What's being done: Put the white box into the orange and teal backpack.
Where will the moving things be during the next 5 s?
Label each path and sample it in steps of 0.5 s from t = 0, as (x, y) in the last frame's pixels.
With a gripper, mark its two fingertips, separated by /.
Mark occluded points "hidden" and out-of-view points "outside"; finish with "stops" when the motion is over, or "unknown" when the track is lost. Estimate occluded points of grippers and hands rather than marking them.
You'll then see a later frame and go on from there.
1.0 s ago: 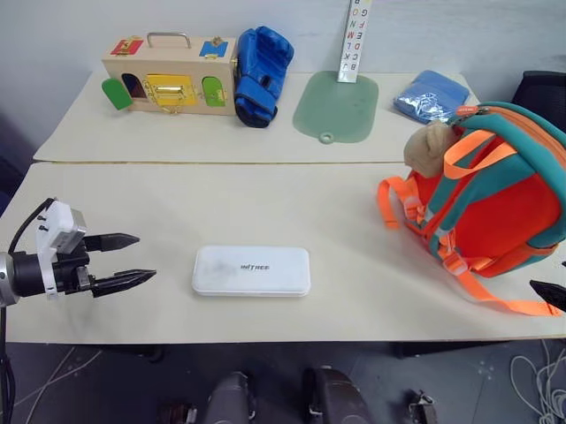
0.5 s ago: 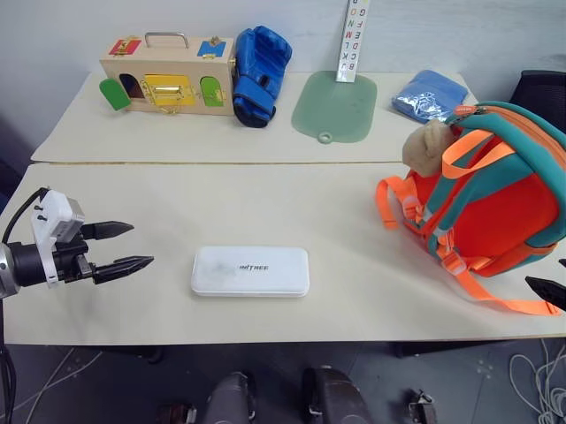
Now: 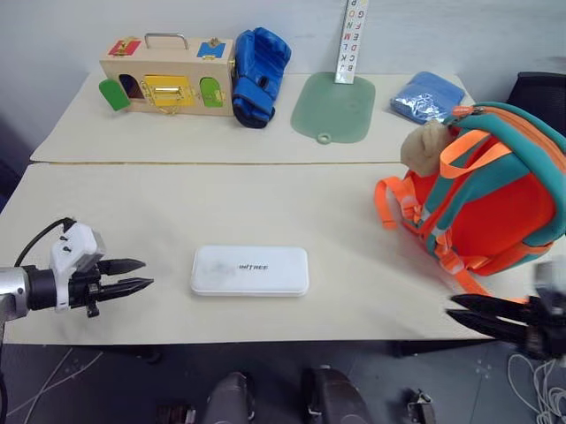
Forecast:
white box: (250, 271) (257, 270) (283, 268) (283, 268) (283, 268) (293, 256) (291, 251) (275, 231) (246, 184) (212, 127) (258, 109)
orange and teal backpack: (491, 190) (491, 190) (491, 190) (491, 190) (491, 190) (491, 190) (491, 190) (492, 188) (488, 181) (449, 190) (409, 215)
beige plush zipper charm: (429, 149) (429, 149) (429, 149) (429, 149) (429, 149) (429, 149) (429, 149) (430, 146) (426, 137) (377, 166) (336, 213)
left gripper: (154, 280)/(146, 264) (200, 269)/(200, 264) (226, 254)/(225, 250) (213, 265)/(196, 251) (247, 269)/(232, 261) (282, 256)/(268, 254) (278, 250)/(265, 249) (260, 233)/(248, 234) (234, 189)/(224, 192) (203, 135)/(193, 140) (241, 121)/(230, 126)
right gripper: (444, 311)/(449, 298) (356, 271)/(356, 269) (348, 269)/(349, 267) (350, 267)/(351, 264) (341, 266)/(343, 263) (346, 269)/(348, 266) (369, 266)/(380, 261) (440, 218)/(486, 206) (423, 175)/(462, 166) (396, 190)/(428, 177) (384, 266)/(404, 248)

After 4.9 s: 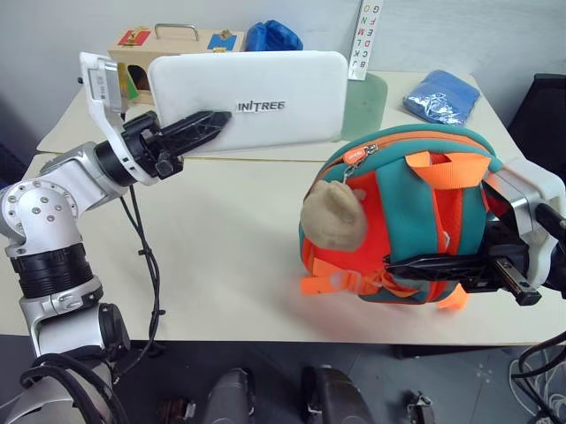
white box: (249, 102) (294, 137) (339, 171) (297, 156) (317, 152) hidden hidden hidden hidden hidden hidden
orange and teal backpack: (405, 215) (423, 217) (441, 220) (435, 219) (432, 219) (427, 217) (419, 215) (410, 212) (412, 213) (411, 214) (407, 214)
beige plush zipper charm: (333, 216) (348, 205) (363, 194) (367, 208) (361, 208) (353, 207) (344, 204) (334, 201) (314, 192) (296, 175) (280, 227)
left gripper: (232, 114)/(220, 120) (279, 148)/(267, 149) (327, 181)/(314, 179) (280, 168)/(268, 167) (300, 163)/(287, 162) (309, 176)/(300, 165) (302, 192)/(299, 167) (295, 208)/(298, 169) (299, 189)/(297, 156) (299, 180)/(292, 157) (286, 239)/(277, 216)
right gripper: (386, 268)/(405, 249) (380, 260)/(400, 244) (374, 253)/(395, 239) (388, 266)/(406, 250) (387, 269)/(406, 253) (378, 267)/(398, 250) (368, 262)/(388, 247) (358, 257)/(378, 243) (362, 257)/(382, 244) (367, 258)/(386, 244) (369, 262)/(390, 248)

